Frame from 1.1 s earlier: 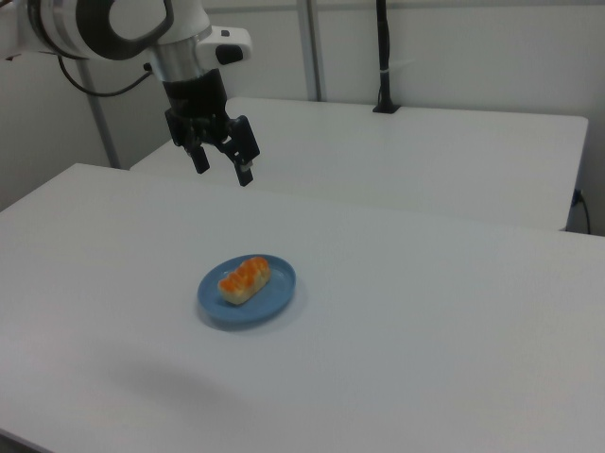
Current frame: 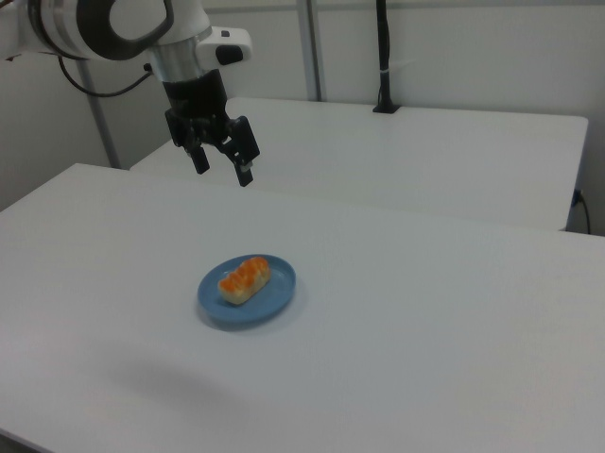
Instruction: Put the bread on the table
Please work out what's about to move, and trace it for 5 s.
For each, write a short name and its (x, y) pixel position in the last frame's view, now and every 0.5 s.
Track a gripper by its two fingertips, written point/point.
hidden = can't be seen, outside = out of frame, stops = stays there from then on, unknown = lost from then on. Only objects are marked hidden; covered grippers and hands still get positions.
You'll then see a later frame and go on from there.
orange-topped bread roll: (245, 280) (245, 280) (245, 280) (245, 280) (245, 280) (245, 280) (245, 280) (245, 280) (256, 264) (275, 239) (315, 248)
gripper: (246, 181)/(206, 171) (248, 186)/(208, 176) (250, 186)/(207, 179) (250, 185)/(206, 178) (253, 187)/(208, 181) (268, 219)/(225, 213) (266, 252)/(231, 241) (260, 272)/(229, 258) (257, 282)/(242, 277) (280, 244)/(271, 241) (324, 247)/(314, 244)

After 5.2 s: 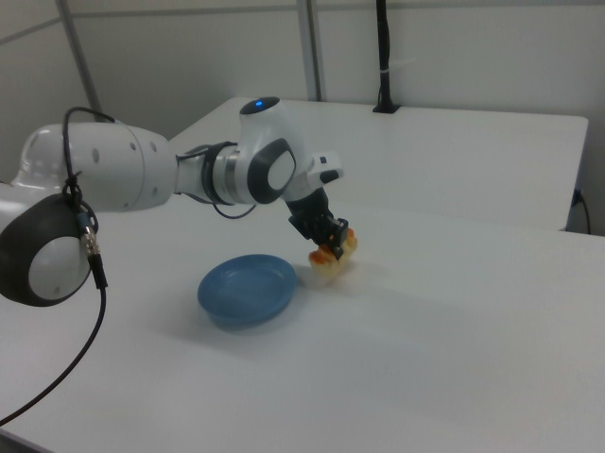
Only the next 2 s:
orange-topped bread roll: (333, 252) (336, 257) (339, 262) stops
gripper: (339, 256)/(330, 254) (350, 268)/(329, 262) (354, 231)/(323, 217) (284, 172)/(253, 156) (237, 170)/(201, 157)

